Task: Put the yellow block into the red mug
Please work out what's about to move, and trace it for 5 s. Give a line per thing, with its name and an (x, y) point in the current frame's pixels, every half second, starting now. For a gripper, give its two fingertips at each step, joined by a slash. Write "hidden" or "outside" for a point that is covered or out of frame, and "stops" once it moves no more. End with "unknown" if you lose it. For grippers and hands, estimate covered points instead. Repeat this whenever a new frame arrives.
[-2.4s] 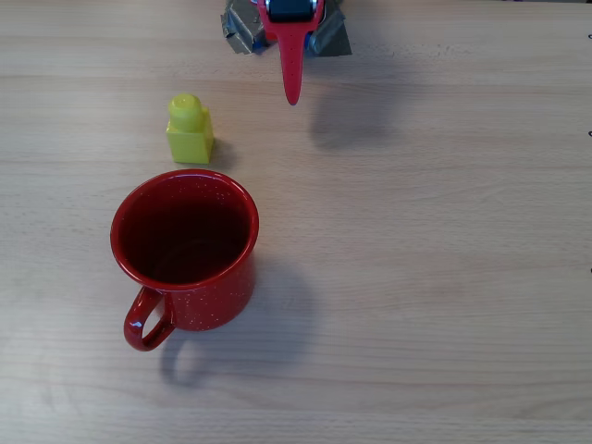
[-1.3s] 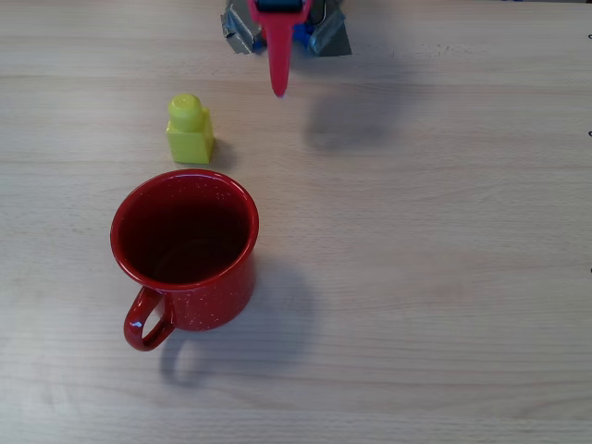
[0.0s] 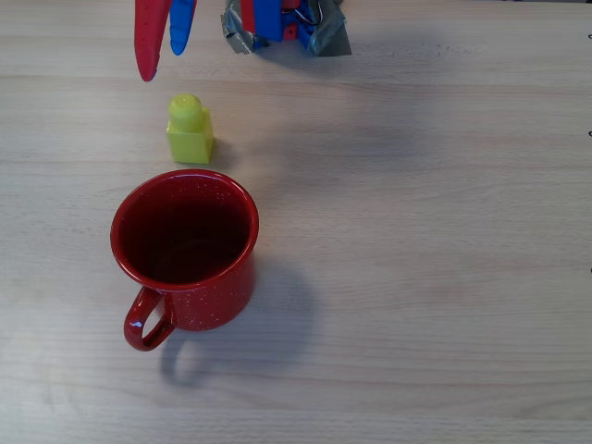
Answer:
yellow block: (190, 130) (190, 130) (190, 130) (190, 128) (191, 124) (180, 103) (162, 71) (163, 81) (169, 101) (176, 138) (184, 198)
red and blue gripper: (147, 80)/(177, 54) (146, 103)/(179, 64) (154, 130)/(186, 83) (168, 143)/(192, 97) (182, 144)/(197, 106) (174, 126)/(190, 94) (151, 97)/(175, 68) (150, 109)/(178, 78) (155, 133)/(185, 98) (162, 171)/(192, 133) (173, 230)/(200, 192)

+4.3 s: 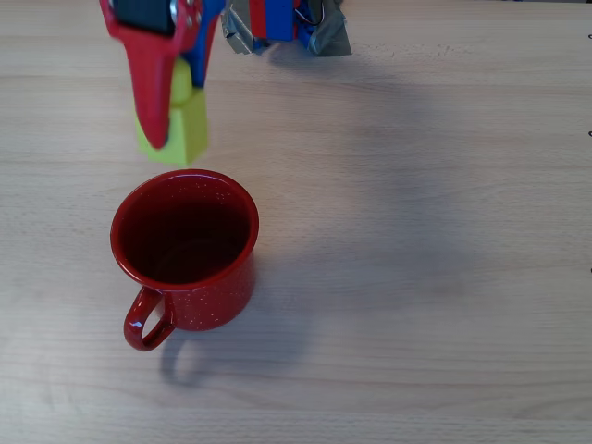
yellow block: (172, 114) (181, 174) (188, 224) (191, 260) stops
red and blue gripper: (158, 147)/(189, 109) (169, 207)/(197, 168) (165, 251)/(202, 204) (142, 271)/(204, 205) (176, 233)/(204, 206) (192, 201)/(200, 197) (203, 150)/(211, 149) (244, 86)/(248, 88) (277, 58)/(278, 60) (288, 91)/(288, 92) (289, 105)/(289, 106)

